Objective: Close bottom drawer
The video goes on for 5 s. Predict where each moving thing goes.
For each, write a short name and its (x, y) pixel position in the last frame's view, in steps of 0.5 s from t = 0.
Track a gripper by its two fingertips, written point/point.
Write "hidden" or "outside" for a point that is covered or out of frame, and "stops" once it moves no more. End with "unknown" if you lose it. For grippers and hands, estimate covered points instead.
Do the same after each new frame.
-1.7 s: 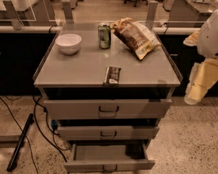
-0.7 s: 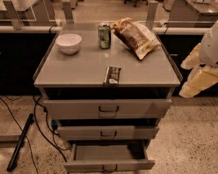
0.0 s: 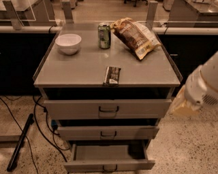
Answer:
white robot gripper with yellow fingers: (170, 109)/(171, 113) (157, 141)/(158, 146) (153, 154)/(154, 159) (154, 159)/(155, 165) (153, 166)/(154, 171) (151, 170)/(153, 173) (150, 171)/(152, 173) (147, 172)/(148, 173) (142, 173)/(143, 173) (139, 173)/(141, 173) (139, 173)/(140, 173)

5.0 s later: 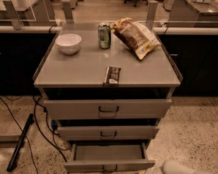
grey drawer with black handle: (109, 157) (109, 157) (109, 157) (109, 157) (109, 157) (109, 157) (109, 157) (109, 157) (109, 155) (109, 152) (109, 151)
white robot gripper with yellow fingers: (139, 173)/(140, 173) (136, 173)/(137, 173) (133, 173)/(134, 173) (130, 173)/(131, 173) (129, 173)/(130, 173) (129, 173)/(129, 173) (128, 171)/(128, 173) (128, 168)/(128, 171) (127, 165)/(127, 168) (127, 162)/(126, 164) (126, 160)/(126, 162)

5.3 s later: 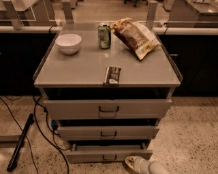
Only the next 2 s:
grey drawer with black handle: (109, 150) (109, 148) (109, 146) (109, 145) (109, 144)
white robot gripper with yellow fingers: (126, 158)/(125, 161) (125, 156)/(125, 159) (125, 154)/(125, 156) (124, 152)/(124, 154) (124, 150)/(124, 152)

